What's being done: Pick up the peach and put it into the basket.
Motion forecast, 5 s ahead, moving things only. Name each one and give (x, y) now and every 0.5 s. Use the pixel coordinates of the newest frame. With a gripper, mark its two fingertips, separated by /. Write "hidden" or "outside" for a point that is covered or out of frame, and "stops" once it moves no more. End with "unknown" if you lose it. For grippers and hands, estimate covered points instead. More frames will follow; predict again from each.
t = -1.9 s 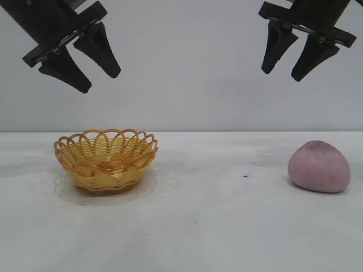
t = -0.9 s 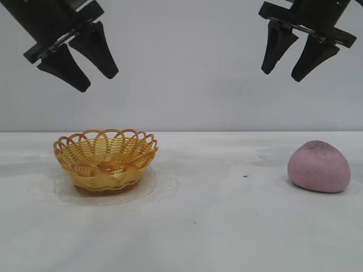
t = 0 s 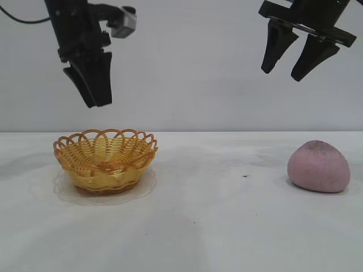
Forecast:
yellow wicker basket: (106, 161) (106, 161) (115, 157) (158, 95) (184, 95) (189, 129) (190, 158) (189, 164) stops
robot's left gripper: (100, 110)/(107, 110) (105, 143)/(111, 146) (109, 147)/(110, 148) (119, 84)/(119, 84) (127, 94)/(127, 94) (138, 138)/(138, 138) (130, 164)/(143, 156) (118, 149)/(147, 131) (62, 127)/(84, 121) outside/(9, 128) outside

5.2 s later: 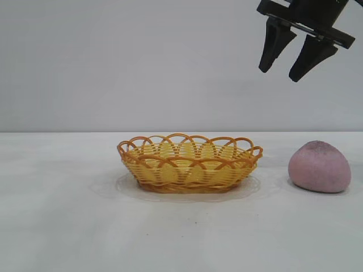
robot's right gripper: (265, 76)/(285, 83) (265, 76)/(285, 83) (265, 76)/(285, 84) (265, 76)/(285, 84) (265, 77)/(286, 85) (266, 59)/(287, 67) (275, 35)/(294, 44) (316, 50)/(330, 55) (311, 117)/(325, 121) (308, 151)/(324, 155) (316, 161)/(316, 161)

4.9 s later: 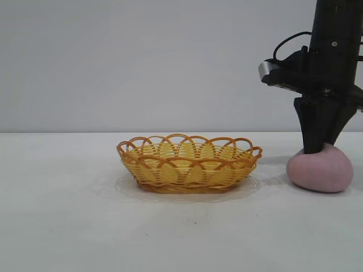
pink peach: (319, 168) (295, 143) (248, 97) (206, 118) (196, 151) (197, 156) stops
robot's right gripper: (314, 161)/(317, 161) (309, 128)/(309, 128) (257, 65)/(257, 65) (204, 107)/(204, 107) (189, 126)/(205, 130) (201, 90)/(223, 93) (296, 73)/(318, 73) (341, 65)/outside outside outside outside

